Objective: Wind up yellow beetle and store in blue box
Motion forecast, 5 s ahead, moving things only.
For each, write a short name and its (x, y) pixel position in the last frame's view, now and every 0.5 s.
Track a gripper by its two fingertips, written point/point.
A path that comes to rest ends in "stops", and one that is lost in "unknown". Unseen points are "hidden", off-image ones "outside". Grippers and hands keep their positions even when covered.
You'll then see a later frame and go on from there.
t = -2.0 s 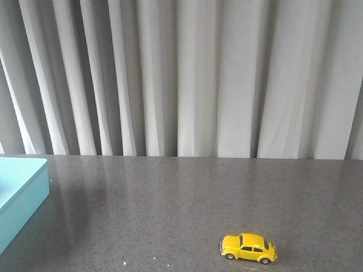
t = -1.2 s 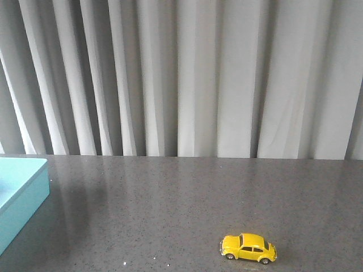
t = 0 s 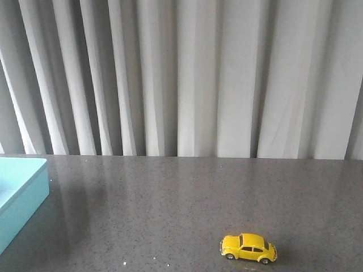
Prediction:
yellow toy beetle car: (248, 248) (248, 248) (248, 248) (248, 248) (254, 249) (270, 250) (341, 257) hidden hidden (252, 242) (74, 212)
robot's right gripper: outside (265, 163)/(296, 169) (247, 223)/(277, 226) (249, 226)/(278, 228) (254, 236)/(276, 237) (269, 244)/(290, 242) (344, 254)/(360, 249) outside (360, 242)/outside (351, 91)/outside outside

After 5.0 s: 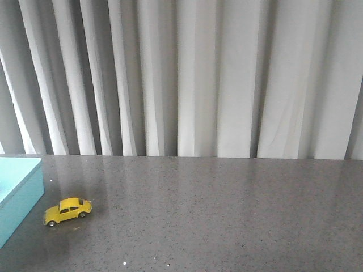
yellow toy beetle car: (67, 211) (77, 210) stops
robot's left gripper: outside outside outside outside outside outside outside outside (1, 113)/(21, 131) (31, 115)/(46, 131) (61, 173)/(70, 185)

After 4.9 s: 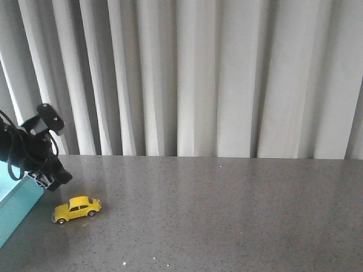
yellow toy beetle car: (77, 210) (77, 210) (85, 206) (91, 202) hidden hidden hidden hidden hidden hidden hidden
robot's left gripper: (60, 165)/(70, 178) (68, 193)/(76, 205) (82, 200)/(89, 210) (87, 196)/(94, 204) (47, 130)/(58, 137) outside outside outside outside outside outside

